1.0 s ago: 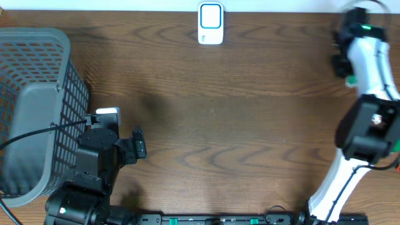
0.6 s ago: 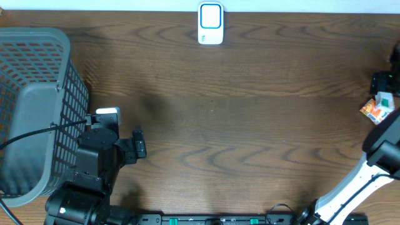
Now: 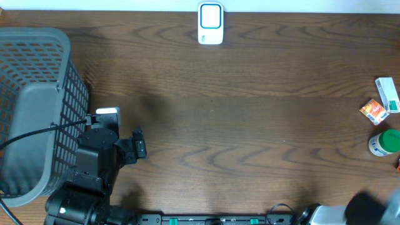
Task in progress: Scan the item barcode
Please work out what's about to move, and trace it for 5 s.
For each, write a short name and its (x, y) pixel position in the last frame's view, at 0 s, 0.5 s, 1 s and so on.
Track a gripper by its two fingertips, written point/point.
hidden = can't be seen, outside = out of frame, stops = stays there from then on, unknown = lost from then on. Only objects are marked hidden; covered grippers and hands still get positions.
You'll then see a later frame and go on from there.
robot's left gripper: (102, 129)/(138, 127) (67, 57)/(116, 54) (13, 88)/(69, 75) outside/(44, 135) outside/(30, 145) outside/(11, 170) outside/(16, 168) outside/(45, 152) (70, 126)/(109, 119) (94, 126)/(128, 120) (100, 130)/(132, 125)
robot's right gripper: outside outside (362, 11)/outside (365, 152)/outside (357, 202)/outside (338, 152)/(393, 142) (304, 115)/(338, 114) (294, 120)/(324, 123) (293, 125)/(320, 131) stops

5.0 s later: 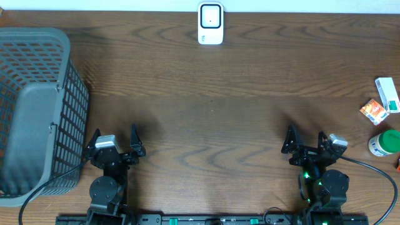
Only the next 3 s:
robot's left gripper: (100, 130)/(132, 125) (100, 130)/(132, 125) (84, 135)/(116, 125) stops
robot's right gripper: (292, 125)/(320, 131) (294, 124)/(323, 129) (293, 124)/(321, 129) (293, 124)/(321, 129) (293, 127)/(330, 126) stops

